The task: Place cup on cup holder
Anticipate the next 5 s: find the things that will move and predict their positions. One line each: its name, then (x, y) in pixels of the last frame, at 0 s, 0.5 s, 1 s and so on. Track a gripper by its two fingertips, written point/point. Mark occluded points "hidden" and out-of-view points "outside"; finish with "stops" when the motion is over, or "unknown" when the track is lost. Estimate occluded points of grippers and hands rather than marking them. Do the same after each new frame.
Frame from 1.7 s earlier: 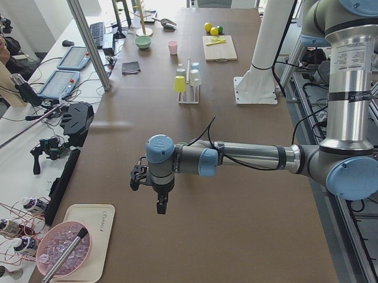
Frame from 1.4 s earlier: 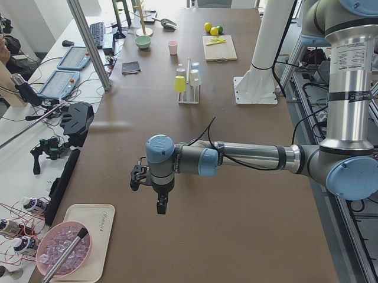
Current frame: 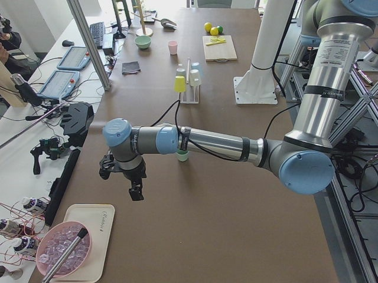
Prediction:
robot's left gripper: (141, 198)/(144, 178) (137, 174)/(140, 157) (140, 170)/(142, 152) (146, 165)/(148, 149) (155, 156)/(158, 141) (153, 156)/(157, 142) (154, 157)/(159, 143) (159, 158)/(164, 145) (164, 159)/(167, 146) (169, 161)/(171, 148) (171, 162)/(173, 149)
robot's right gripper: (192, 5)/(192, 1) (189, 6)/(187, 2) (187, 11)/(183, 6) (184, 16)/(179, 11) (182, 23)/(175, 16) (176, 29)/(169, 23) (175, 33)/(166, 27) (174, 42)/(165, 37) (176, 47)/(166, 43) (176, 50)/(166, 46) (176, 50)/(165, 48)

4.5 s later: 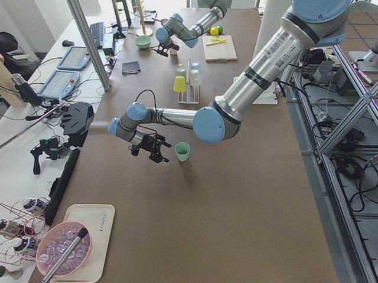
robot's left gripper: (169, 161)/(171, 148) (171, 162)/(173, 149) (173, 162)/(175, 148) (174, 161)/(176, 148) (175, 162)/(177, 149) (176, 161)/(178, 148) (180, 161)/(181, 148) (182, 162)/(183, 149) stops

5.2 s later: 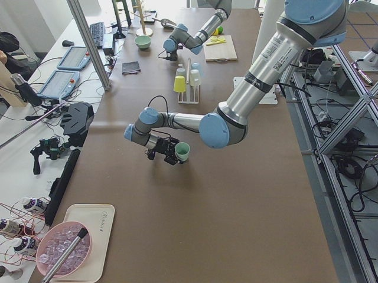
light green cup: (182, 152) (182, 151) (183, 151) (184, 150) (185, 142) (180, 137) (172, 133) (165, 123) (158, 108) (152, 94) (156, 80)
pink cup: hidden hidden hidden hidden hidden hidden (166, 41) (166, 39) (166, 36) stops
robot's left gripper: (184, 163)/(185, 150) (184, 162)/(185, 149) (185, 161)/(186, 149) (186, 160)/(187, 150) (187, 153)/(189, 143) (186, 147)/(189, 137) (173, 144)/(177, 135) (158, 134)/(166, 126) (144, 117)/(154, 112) (143, 96)/(154, 92) (146, 77)/(157, 73)
robot's right gripper: (179, 48)/(169, 48) (179, 48)/(169, 47) (179, 48)/(169, 47) (178, 47)/(171, 47) (177, 46)/(169, 45) (175, 44)/(167, 43) (171, 42)/(163, 41) (169, 38)/(161, 36) (168, 36)/(161, 33) (170, 38)/(162, 36) (172, 41)/(165, 40)

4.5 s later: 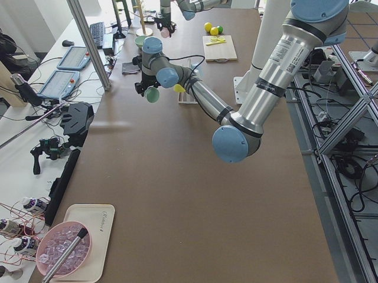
light green cup: (152, 94) (156, 81) (160, 67) (172, 55) (182, 54) (191, 58) (200, 63) (202, 65) (199, 65) (196, 67) (194, 69)
pink cup: (165, 32) (166, 35) (167, 37) (167, 35) (168, 34) (168, 33) (169, 32) (170, 35) (172, 40) (174, 45) (176, 50)
robot's left gripper: (143, 97)/(153, 93) (147, 78)/(157, 74) (150, 68)/(160, 64) (166, 58)/(175, 53) (180, 54)/(188, 48) (199, 64)/(206, 59) (199, 68)/(207, 63) (197, 67)/(204, 61) (192, 68)/(199, 63) (187, 69)/(195, 64) (186, 71)/(193, 66)
robot's right gripper: (170, 38)/(162, 36) (172, 41)/(165, 39) (173, 43)/(166, 42) (173, 41)/(165, 39) (170, 36)/(162, 35) (167, 31)/(159, 30) (168, 31)/(160, 30) (173, 40)/(165, 39) (173, 43)/(165, 43) (175, 45)/(165, 45) (180, 53)/(170, 52)

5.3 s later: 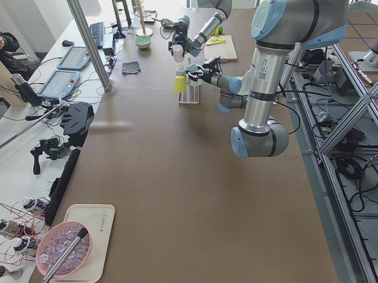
light green cup: (193, 70) (192, 71) (192, 74) (193, 79) (194, 84) stops
pink cup: (178, 54) (177, 57) (177, 59) (177, 60) (178, 60) (179, 63) (181, 67) stops
robot's left gripper: (186, 72)/(193, 67) (186, 73)/(193, 68) (186, 76)/(192, 71) (185, 79)/(194, 73) (183, 75)/(193, 68) (171, 62)/(182, 56) (137, 74)/(150, 69) (127, 98)/(141, 92) (135, 133)/(146, 124) (142, 163)/(151, 151) (153, 206)/(158, 188)
robot's right gripper: (182, 57)/(172, 56) (181, 60)/(171, 59) (181, 63)/(171, 62) (182, 64)/(172, 63) (183, 64)/(173, 63) (184, 63)/(171, 62) (184, 63)/(171, 63) (178, 61)/(165, 60) (167, 55)/(155, 55) (158, 55)/(149, 54) (152, 54)/(148, 49)

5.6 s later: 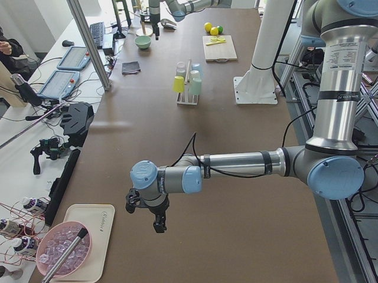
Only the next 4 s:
robot's left gripper: (164, 228)/(167, 207) (156, 205)/(157, 185) (170, 206)/(170, 185) (167, 214)/(168, 193) stops
robot's right gripper: (156, 41)/(153, 35) (168, 25)/(167, 19) (177, 13)/(179, 7) (185, 9)/(186, 4) (187, 7)/(189, 3) (187, 2)/outside stops

